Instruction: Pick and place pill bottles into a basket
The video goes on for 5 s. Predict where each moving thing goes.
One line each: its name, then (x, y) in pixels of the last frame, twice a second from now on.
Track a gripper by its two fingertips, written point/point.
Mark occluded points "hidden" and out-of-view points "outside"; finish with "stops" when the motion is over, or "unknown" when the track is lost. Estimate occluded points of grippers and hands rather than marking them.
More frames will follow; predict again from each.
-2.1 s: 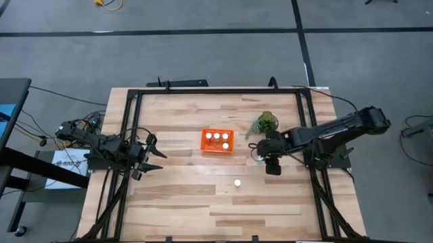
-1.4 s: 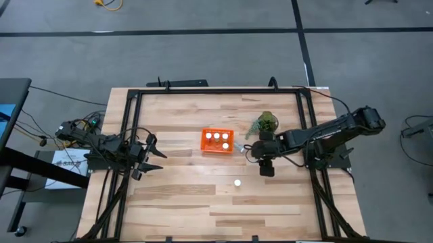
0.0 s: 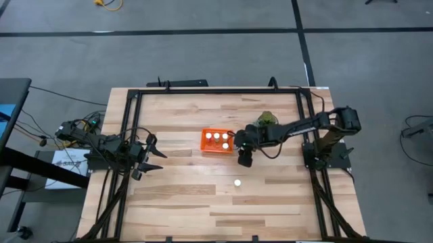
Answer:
robot's left gripper: (167, 158)/(163, 168) (167, 158)/(163, 168) (167, 158)/(163, 168) (167, 158)/(163, 168) (167, 158)/(163, 168) (167, 158)/(163, 168) (167, 158)/(163, 167) (167, 158)/(163, 167) (167, 159)/(163, 167) (168, 146)/(166, 153) (170, 146)/(167, 150)
robot's right gripper: (237, 152)/(239, 145) (236, 152)/(238, 146) (238, 152)/(240, 148) (245, 152)/(246, 148) (262, 148)/(262, 144) (255, 135)/(253, 131) (233, 133)/(231, 130) (224, 132)/(221, 129) (223, 132)/(220, 129) (222, 129)/(219, 127) (205, 142)/(203, 140)

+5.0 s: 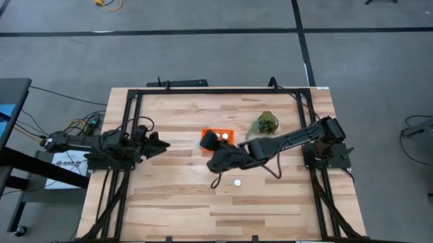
clear pill bottle with white cap: hidden (194, 153) (194, 153) (194, 153) (194, 152) (194, 152) (194, 150) (194, 148) (194, 146) (195, 141) (196, 136)
robot's left gripper: (170, 146)/(167, 150) (179, 150)/(176, 153) (196, 161)/(193, 165) (196, 153)/(194, 156) (196, 154)/(194, 156) (195, 154)/(194, 156) (196, 153)/(195, 155) (196, 152)/(195, 155) (197, 148)/(196, 151) (197, 143)/(197, 146) (197, 138)/(197, 142)
robot's right gripper: (205, 142)/(203, 140) (198, 148)/(196, 147) (199, 151)/(197, 149) (200, 152)/(197, 151) (199, 149)/(196, 148) (199, 149)/(196, 148) (199, 149)/(196, 147) (199, 147)/(194, 143) (200, 147)/(195, 141) (205, 146)/(204, 134) (200, 146)/(200, 133)

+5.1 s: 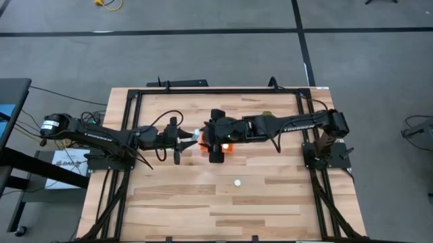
clear pill bottle with white cap: (196, 135) (195, 133) (194, 132) (195, 132) (195, 131) (199, 131) (207, 138) (211, 140) (214, 141) hidden hidden
robot's left gripper: (197, 136)/(198, 141) (195, 132)/(196, 137) (195, 133)/(196, 138) (196, 133)/(196, 138) (196, 133)/(196, 137) (193, 130)/(195, 139) (179, 124)/(184, 135) (172, 127)/(178, 137) stops
robot's right gripper: (199, 143)/(200, 131) (196, 137)/(197, 125) (195, 134)/(196, 126) (195, 134)/(195, 126) (195, 133)/(195, 127) (198, 130)/(198, 124) (208, 138)/(208, 133) (211, 139)/(211, 134) (214, 141)/(215, 136) stops

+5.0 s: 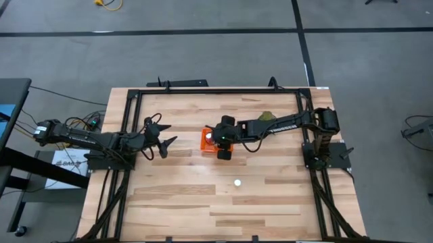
robot's right gripper: (215, 141)/(215, 137) (215, 143)/(215, 138) (215, 145)/(215, 140) (215, 146)/(215, 139) (210, 151)/(210, 141) (236, 179)/(236, 168) (238, 184)/(238, 174) (238, 186)/(238, 176) stops

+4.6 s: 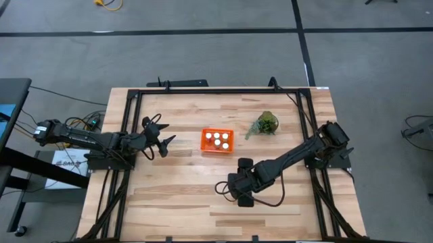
robot's right gripper: (238, 190)/(237, 180) (237, 188)/(237, 178) (237, 191)/(237, 180) (236, 187)/(236, 182) (222, 172)/(221, 167) (212, 139)/(212, 134) (212, 148)/(211, 143) stops

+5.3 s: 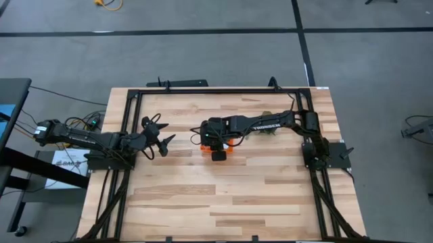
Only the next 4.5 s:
robot's left gripper: (169, 125)/(176, 134) (169, 125)/(176, 134) (169, 125)/(176, 134) (169, 125)/(176, 134) (169, 125)/(176, 134) (174, 139)/(177, 150) (171, 152)/(173, 163) (172, 154)/(172, 165) (171, 149)/(173, 160) (171, 148)/(172, 160)
robot's right gripper: (210, 146)/(209, 141) (210, 149)/(209, 144) (209, 148)/(208, 143) (209, 149)/(208, 141) (211, 159)/(209, 149) (244, 173)/(243, 164) (257, 184)/(254, 176) (262, 189)/(258, 182) (273, 187)/(268, 180) (278, 179)/(274, 173)

